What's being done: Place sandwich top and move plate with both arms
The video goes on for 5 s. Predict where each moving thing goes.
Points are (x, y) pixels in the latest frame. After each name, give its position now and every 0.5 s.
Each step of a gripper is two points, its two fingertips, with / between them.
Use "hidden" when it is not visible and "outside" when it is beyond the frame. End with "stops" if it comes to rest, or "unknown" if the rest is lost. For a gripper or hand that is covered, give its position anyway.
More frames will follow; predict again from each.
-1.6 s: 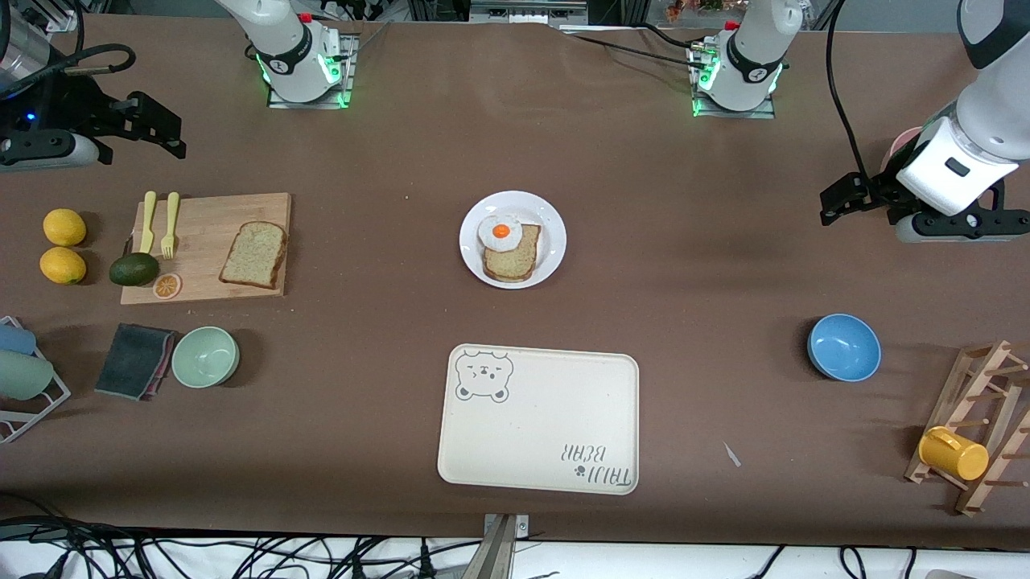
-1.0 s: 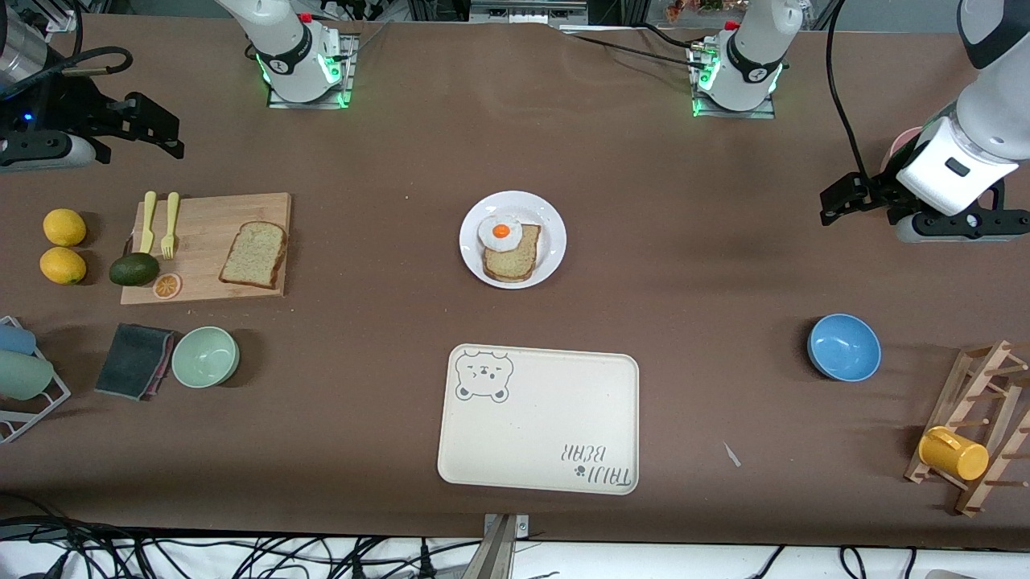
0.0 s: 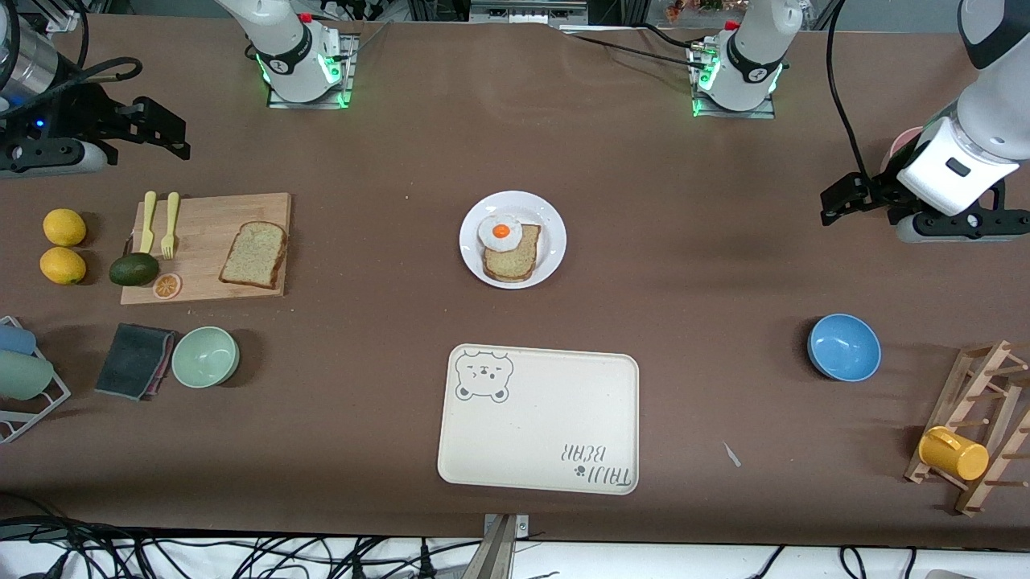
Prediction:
robot's right gripper: (120, 158)/(185, 154) (124, 160)/(188, 155) (125, 165)/(190, 161) (153, 202)/(215, 201) (203, 229)/(258, 232) (230, 249)/(280, 253) (234, 264)/(281, 266) (246, 266)/(286, 267) (259, 265)/(288, 266) (261, 263)/(283, 263) (268, 263)/(271, 263)

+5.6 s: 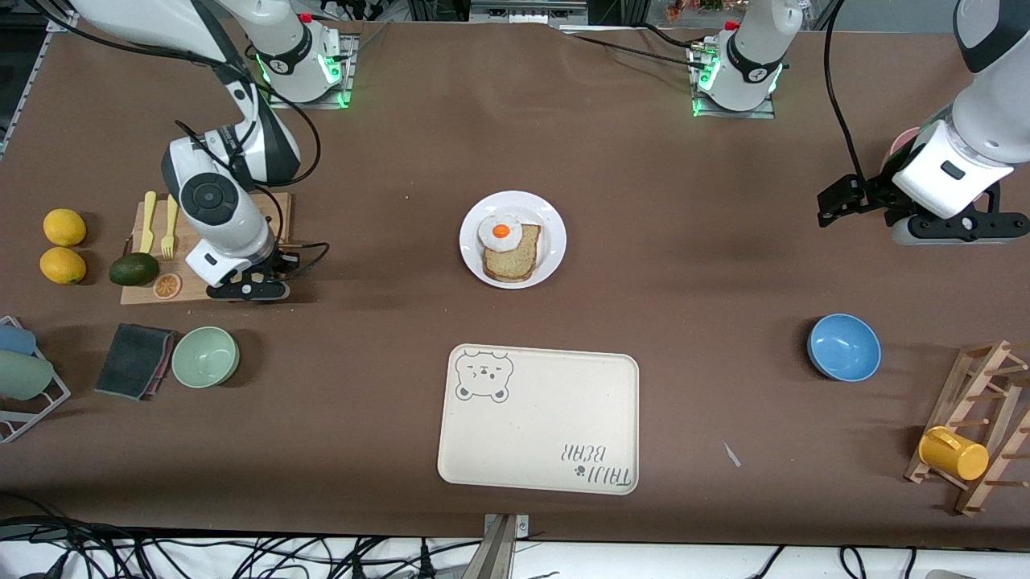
plain bread slice: (256, 265) (287, 278) (365, 261) (449, 233) (490, 233) (501, 233) (502, 232) stops
robot's left gripper: (822, 220)/(883, 220) (822, 221)/(883, 220) (821, 221)/(882, 221) (821, 221)/(883, 221) (821, 222)/(883, 221) (821, 222)/(883, 221) (819, 222)/(881, 222) (760, 235)/(814, 238) (638, 245)/(677, 252) (593, 250)/(615, 264) (563, 239)/(579, 256)
robot's right gripper: (271, 274)/(275, 274) (303, 273)/(307, 273) (384, 252)/(388, 252) (465, 224)/(468, 224) (502, 225)/(505, 225) (504, 228)/(516, 229) (499, 232)/(539, 235) (430, 237)/(478, 240) (283, 228)/(339, 226) (185, 214)/(245, 209) (138, 213)/(198, 207)

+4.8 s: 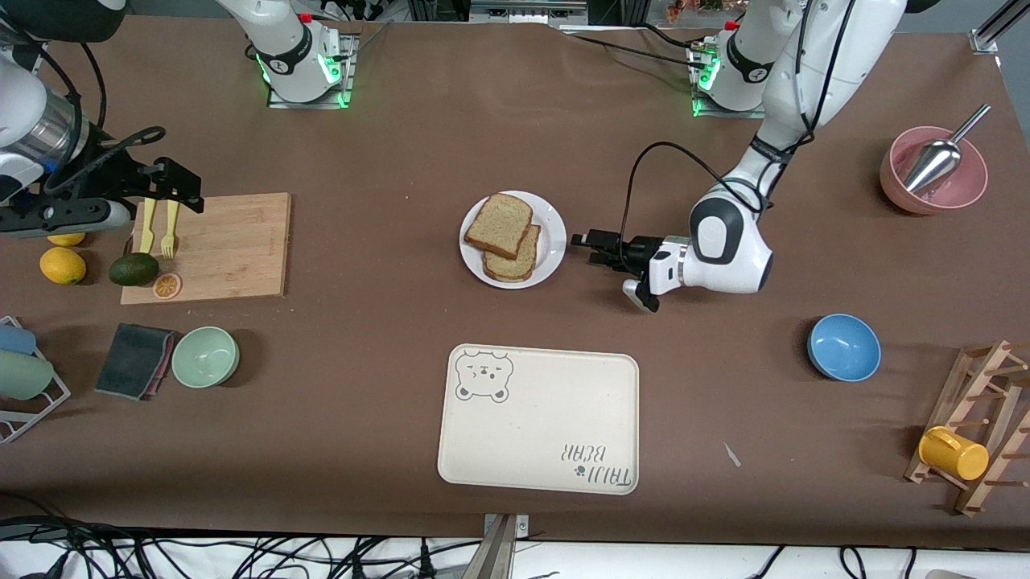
plain bread slice: (499, 225) (499, 225) (503, 218) (512, 210) (513, 228) (502, 258) (521, 344) (526, 382) stops
white round plate: (512, 240) (512, 240) (512, 238) (515, 242) (520, 262) (515, 293) (537, 378) (545, 412) stops
bread slice with egg topping: (512, 253) (512, 253) (511, 251) (514, 253) (519, 273) (515, 308) (540, 392) (550, 426) stops
fried egg: hidden hidden hidden (507, 230) (509, 250) (502, 283) (524, 371) (532, 407) stops
robot's left gripper: (571, 240)/(587, 256) (541, 234)/(557, 249) (544, 240)/(549, 245) (548, 244)/(549, 245) (559, 263)/(560, 264) (552, 287)/(553, 287) (574, 361)/(574, 361) (580, 394)/(580, 394) (577, 399)/(585, 397) (605, 406)/(630, 409) (658, 372)/(696, 386)

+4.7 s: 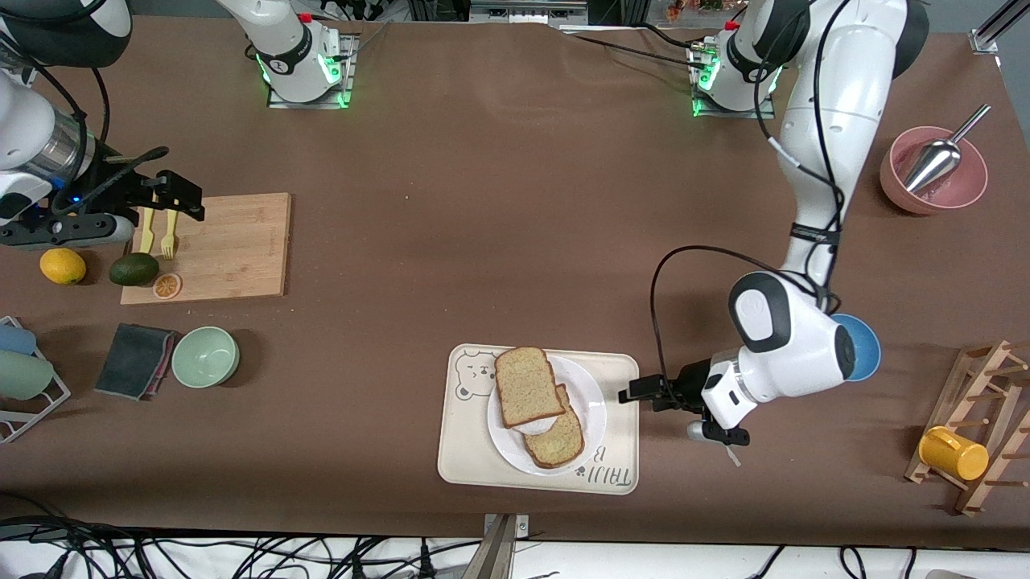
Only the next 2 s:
robot's left gripper: (620, 397)/(652, 405) (688, 346)/(732, 361) (782, 260)/(844, 272) (857, 216)/(921, 222) (843, 201)/(907, 201)

